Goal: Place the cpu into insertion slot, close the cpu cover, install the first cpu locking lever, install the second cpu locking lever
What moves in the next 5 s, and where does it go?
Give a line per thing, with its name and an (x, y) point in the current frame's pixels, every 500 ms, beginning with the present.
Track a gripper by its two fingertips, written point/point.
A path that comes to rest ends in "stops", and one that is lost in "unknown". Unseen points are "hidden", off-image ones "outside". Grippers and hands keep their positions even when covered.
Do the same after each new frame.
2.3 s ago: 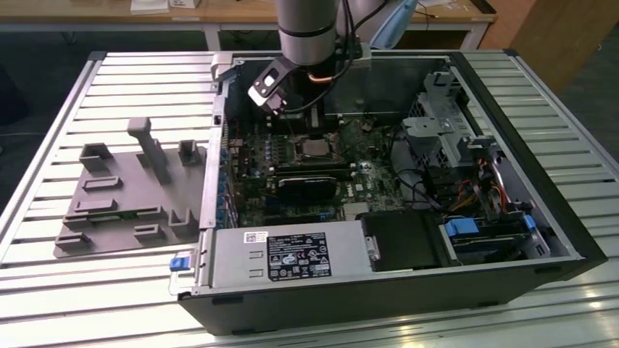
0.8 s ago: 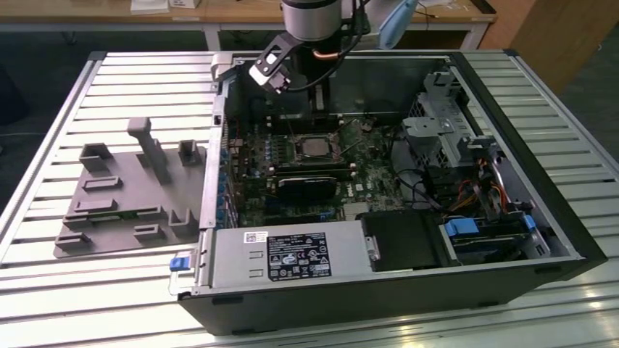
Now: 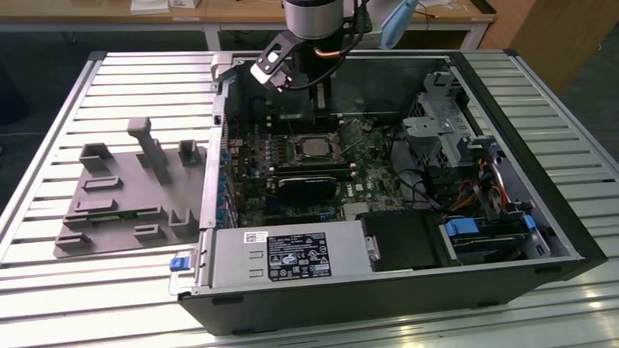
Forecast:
gripper: (321, 127)/(321, 127) (321, 127)/(321, 127) (321, 127)/(321, 127) (321, 127)/(321, 127) (322, 127)/(322, 127) (328, 127)/(328, 127) (337, 126)/(337, 126) (347, 126)/(347, 126) (356, 126)/(356, 126) (363, 126)/(363, 126) (367, 128)/(367, 127)

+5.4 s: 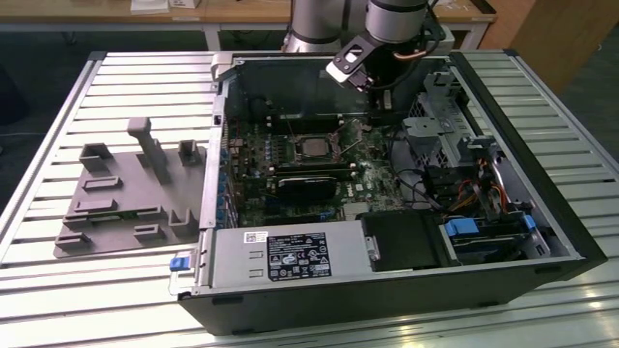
gripper: (370, 128)/(370, 128) (370, 132)/(370, 131) (370, 132)/(370, 132) (370, 134)/(370, 133) (370, 135)/(370, 134) (366, 135)/(366, 135) (364, 135)/(364, 135) (363, 135)/(363, 135) (358, 135)/(358, 135) (351, 136)/(351, 135) (344, 136)/(344, 136)

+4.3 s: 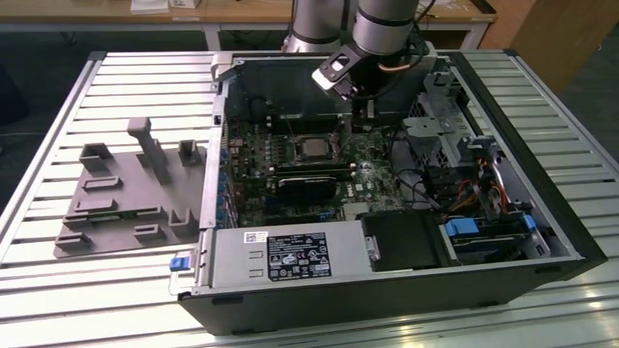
metal cpu locking lever: (343, 144) (340, 143) (337, 141) (333, 140) (330, 138) (329, 138) (327, 139) (325, 140) stops
gripper: (354, 136)/(354, 135) (347, 136)/(347, 136) (341, 136)/(341, 136) (337, 136)/(337, 136) (334, 137)/(334, 136) (332, 137)/(332, 137) (329, 137)/(329, 137) (324, 138)/(324, 138) (319, 138)/(319, 138) stops

